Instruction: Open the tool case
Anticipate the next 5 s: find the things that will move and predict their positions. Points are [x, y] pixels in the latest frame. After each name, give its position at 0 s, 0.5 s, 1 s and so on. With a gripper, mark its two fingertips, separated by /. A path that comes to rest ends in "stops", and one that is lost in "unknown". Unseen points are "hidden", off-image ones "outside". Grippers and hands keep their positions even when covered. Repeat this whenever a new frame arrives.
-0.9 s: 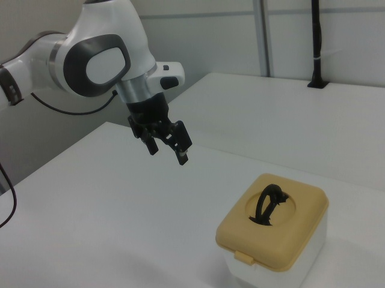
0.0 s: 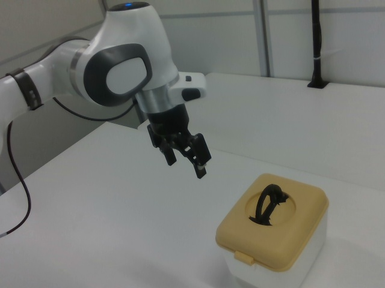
yellow lid with black handle: [273, 220] [273, 220] [273, 220] [273, 220] [273, 219] [273, 217] [274, 215] [255, 204] [214, 188] [195, 200] [175, 212]
gripper: [203, 176]/[176, 165] [237, 185]/[207, 175] [265, 196]/[232, 187] [284, 203]/[250, 195] [282, 203]/[256, 196] [272, 201]/[264, 199] [271, 200]/[267, 199] [263, 182]/[259, 182] [204, 164]/[201, 164] [174, 177]/[171, 176] [163, 197]/[161, 197]

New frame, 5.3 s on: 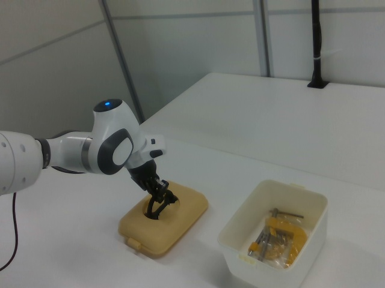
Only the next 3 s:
gripper: [162, 201]/[159, 200] [165, 202]/[162, 201] [174, 204]/[161, 199] [198, 181]/[178, 172] [195, 169]/[172, 161] [181, 178]/[157, 168] [178, 183]/[154, 168]

